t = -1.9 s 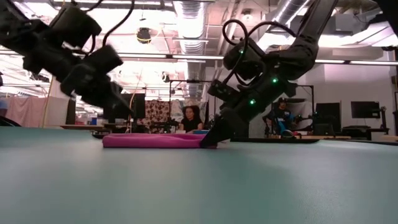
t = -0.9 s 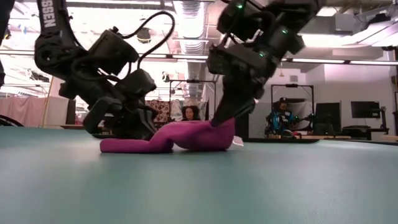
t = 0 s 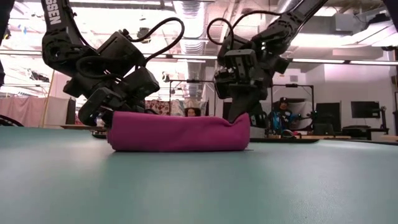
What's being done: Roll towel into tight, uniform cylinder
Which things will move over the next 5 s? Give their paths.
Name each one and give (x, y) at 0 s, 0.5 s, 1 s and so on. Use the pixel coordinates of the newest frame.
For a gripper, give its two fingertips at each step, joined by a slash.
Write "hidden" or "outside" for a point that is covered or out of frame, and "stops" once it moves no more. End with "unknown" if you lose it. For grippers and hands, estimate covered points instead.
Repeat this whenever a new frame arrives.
magenta towel: (179, 133) (177, 135) (174, 134) (170, 133) (169, 133) (168, 134) (169, 137) (169, 139) (171, 140) (173, 140) (174, 140)
robot's left gripper: (147, 164)/(147, 164) (148, 163)/(148, 163) (148, 163)/(148, 163) (147, 146)/(147, 146) (136, 68)/(136, 68) (138, 90)/(138, 90) (141, 115)/(141, 115) (135, 130)/(135, 130) (127, 147)/(127, 147) stops
robot's right gripper: (225, 124)/(226, 125) (219, 135)/(219, 136) (218, 141)/(219, 143) (216, 153)/(216, 154) (215, 153)/(215, 154) (212, 153)/(213, 154) (212, 153)/(212, 154) (212, 153)/(212, 154) (211, 154)/(212, 157) (210, 134)/(211, 137) (216, 112)/(218, 115)

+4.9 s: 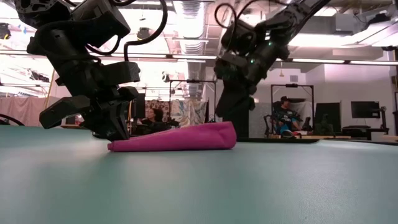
magenta towel: (174, 139) (174, 140) (173, 141) (172, 142) (172, 142) (172, 141) (174, 142) (177, 142) (185, 141) stops
robot's left gripper: (125, 149)/(125, 149) (125, 149)/(125, 149) (124, 150)/(124, 150) (121, 141)/(121, 141) (147, 83)/(147, 83) (152, 108)/(152, 108) (150, 134)/(150, 134) (145, 144)/(145, 144) (148, 157)/(148, 157) stops
robot's right gripper: (212, 115)/(214, 118) (200, 94)/(201, 95) (197, 139)/(197, 139) (202, 160)/(202, 160) (202, 158)/(202, 158) (201, 151)/(201, 151) (201, 151)/(201, 152) (195, 130)/(196, 130) (182, 112)/(182, 112) (177, 101)/(177, 101) (184, 150)/(185, 151)

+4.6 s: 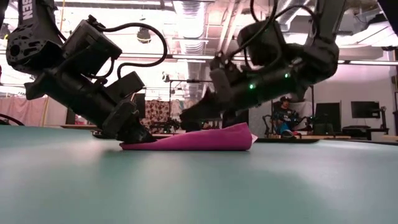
robot's left gripper: (148, 159)/(148, 159) (150, 149)/(150, 149) (159, 92)/(159, 92) (162, 142)/(162, 142) (155, 156)/(155, 156) (154, 158)/(154, 158) (154, 158)/(154, 158) (157, 154)/(157, 154) (156, 145)/(156, 145) (176, 92)/(176, 92) (206, 125)/(206, 125)
robot's right gripper: (178, 115)/(178, 115) (185, 155)/(185, 155) (185, 156)/(185, 157) (184, 157)/(185, 157) (196, 171)/(196, 171) (188, 145)/(189, 145) (219, 139)/(219, 139) (223, 168)/(223, 168) stops

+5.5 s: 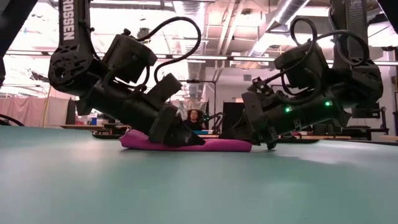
robot's left gripper: (197, 155)/(197, 155) (194, 158)/(194, 158) (195, 158)/(195, 158) (187, 122)/(187, 122) (155, 117)/(155, 117) (155, 127)/(155, 127) (145, 139)/(145, 139) (146, 146)/(146, 146) (145, 147)/(145, 147) (150, 141)/(150, 141) (150, 102)/(150, 102)
robot's right gripper: (223, 166)/(223, 167) (216, 116)/(216, 116) (199, 143)/(199, 143) (203, 158)/(204, 158) (202, 158)/(202, 158) (202, 158)/(202, 158) (203, 160)/(203, 160) (205, 163)/(205, 163) (207, 170)/(207, 170) (205, 173)/(206, 173) (201, 146)/(202, 147)

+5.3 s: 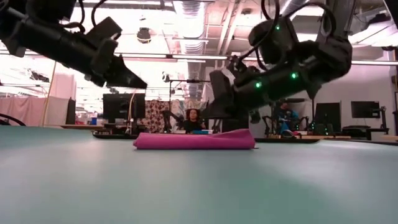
magenta towel: (195, 141) (193, 141) (192, 141) (189, 141) (184, 141) (177, 142) (180, 141) (182, 142) stops
robot's left gripper: (147, 84)/(147, 84) (141, 57)/(141, 57) (143, 68)/(143, 67) (141, 73)/(141, 72) (150, 85)/(150, 85) (161, 128)/(161, 128) (157, 138)/(157, 138) (158, 140)/(158, 140) (160, 141)/(160, 141) (161, 140)/(161, 140) (165, 134)/(165, 134)
robot's right gripper: (199, 115)/(203, 117) (219, 73)/(221, 76) (229, 128)/(230, 129) (222, 148)/(225, 149) (214, 144)/(217, 146) (209, 146)/(212, 148) (210, 131)/(213, 132) (222, 136)/(225, 136) (227, 124)/(229, 124) (224, 147)/(225, 147) (226, 161)/(227, 161)

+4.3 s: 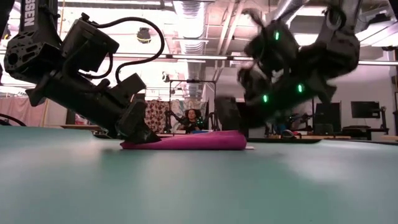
robot's left gripper: (161, 140)/(161, 140) (164, 140)/(164, 140) (161, 122)/(161, 122) (154, 119)/(154, 119) (137, 144)/(137, 144) (135, 145)/(135, 145) (138, 144)/(138, 144) (144, 141)/(144, 141) (165, 113)/(165, 113) (163, 128)/(163, 128) (154, 150)/(154, 150)
robot's right gripper: (223, 127)/(224, 127) (223, 157)/(224, 157) (230, 164)/(231, 165) (229, 164)/(230, 164) (229, 164)/(230, 164) (228, 157)/(229, 157) (232, 120)/(233, 120) (217, 119)/(218, 119) (219, 152)/(220, 152) (218, 152)/(219, 152) (225, 161)/(225, 161)

